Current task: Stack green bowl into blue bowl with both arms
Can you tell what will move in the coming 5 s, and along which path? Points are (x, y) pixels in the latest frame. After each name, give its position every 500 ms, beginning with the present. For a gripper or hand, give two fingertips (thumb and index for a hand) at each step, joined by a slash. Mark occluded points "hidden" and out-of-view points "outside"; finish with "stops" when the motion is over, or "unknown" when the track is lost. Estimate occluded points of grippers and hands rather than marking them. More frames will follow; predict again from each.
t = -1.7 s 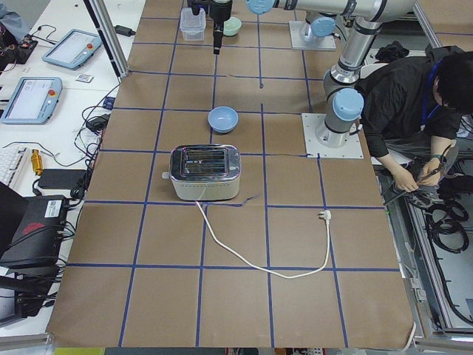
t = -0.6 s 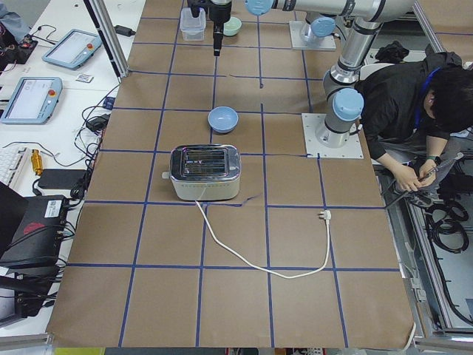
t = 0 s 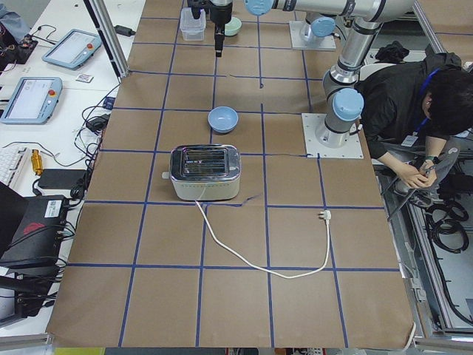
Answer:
blue bowl: (223, 120) (223, 120) (223, 120) (223, 120) (223, 120) (223, 120) (223, 120) (222, 117) (217, 106) (212, 95) (211, 85)
right gripper: (219, 57)/(219, 50) (218, 57)/(219, 50) (218, 56)/(219, 50) (219, 57)/(219, 51) (220, 66)/(220, 59) (222, 91)/(222, 83) (225, 116)/(224, 107) (225, 133)/(225, 124) (219, 120)/(218, 114) (212, 108)/(212, 103) (210, 98)/(210, 94)
left gripper: outside outside outside outside outside outside outside (226, 16)/(225, 11) (227, 23)/(227, 18) (228, 29)/(228, 25) (229, 31)/(228, 26)

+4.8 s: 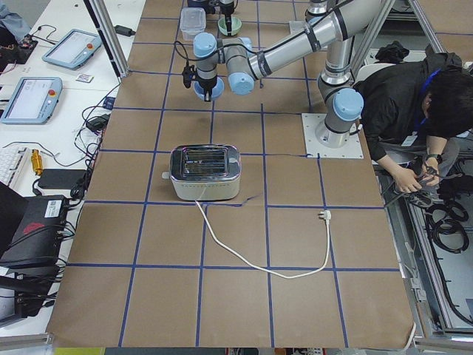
blue bowl: (209, 88) (215, 81) (221, 74) (226, 68) stops
green bowl: (230, 26) (228, 19) (226, 12) (225, 7) hidden hidden (220, 36) (223, 45) (227, 56) (228, 60) (228, 64)
right gripper: (208, 101)/(208, 97) (215, 92)/(214, 89) (222, 84)/(221, 81) (226, 78)/(226, 74) (218, 77)/(218, 71) (214, 73)/(214, 66) (214, 66)/(214, 59) (216, 64)/(216, 57) stops
left gripper: (229, 33)/(229, 29) (228, 26)/(227, 22) (226, 19)/(225, 16) (224, 14)/(223, 11) (217, 19)/(216, 16) (213, 27)/(213, 24) (212, 37)/(213, 34) (216, 51)/(217, 48) (221, 65)/(223, 62) (222, 70)/(224, 66) (214, 60)/(214, 55)
hand on the right: (424, 173)/(424, 183) (428, 176)/(429, 186) (432, 179)/(434, 190) (434, 181)/(437, 192) (431, 175)/(430, 186) (429, 171)/(426, 182) (427, 170)/(425, 181) (426, 169)/(425, 180) stops

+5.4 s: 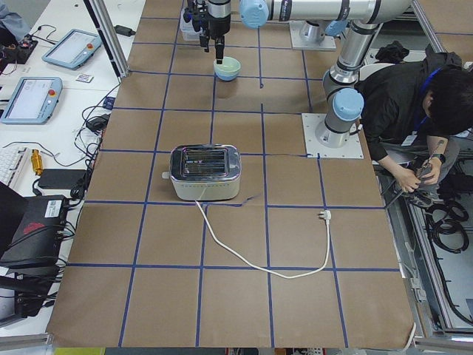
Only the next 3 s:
left gripper: (207, 52)/(206, 46) (196, 30)/(197, 25) stops
hand on the right: (425, 170)/(422, 178) (423, 169)/(421, 178) (428, 175)/(427, 184) (430, 178)/(430, 186) (429, 175)/(428, 184) stops

